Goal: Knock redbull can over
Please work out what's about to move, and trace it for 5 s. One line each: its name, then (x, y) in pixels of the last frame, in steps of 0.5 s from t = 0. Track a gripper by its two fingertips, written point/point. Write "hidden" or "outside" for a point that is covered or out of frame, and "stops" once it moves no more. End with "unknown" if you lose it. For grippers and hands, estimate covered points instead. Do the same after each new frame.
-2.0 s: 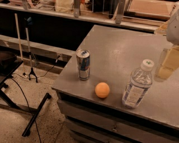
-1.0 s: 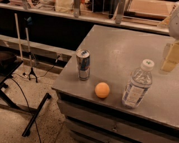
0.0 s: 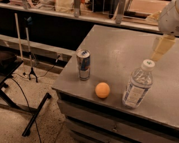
robot gripper: (153, 60)/(146, 19) (137, 57)/(133, 17) (121, 53)/(120, 15) (120, 54)/(119, 16) (116, 56)/(117, 22) (109, 59)/(114, 28) (102, 60)/(107, 33) (98, 64)/(103, 36) (96, 66)/(99, 37) (93, 69)/(95, 39) (88, 71)/(89, 40)

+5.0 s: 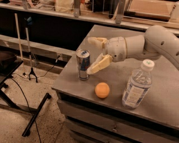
red bull can: (83, 65) (83, 65) (83, 65) (83, 64) (83, 63) (83, 62) (88, 56) (98, 43) (112, 35) (125, 33) (133, 39)
robot gripper: (88, 71)/(89, 40) (87, 75)/(85, 43) (85, 75)/(82, 45) (83, 72)/(81, 47) (81, 68)/(81, 48) (79, 64)/(81, 49) (83, 58)/(85, 44) (93, 46)/(95, 31) (106, 38)/(106, 24) (117, 36)/(117, 23) (125, 42)/(124, 29)

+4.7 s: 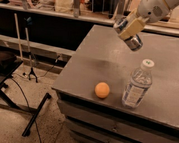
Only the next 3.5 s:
red bull can: (128, 34) (136, 42) (136, 47) (133, 52) (130, 56) (128, 59) (127, 60) (127, 61)
robot gripper: (120, 37)/(120, 24) (127, 44)/(127, 32) (128, 50)/(127, 38) (125, 55)/(125, 43) (122, 59)/(123, 49) (121, 62)/(122, 50) (121, 65)/(123, 48) (122, 68)/(124, 45)

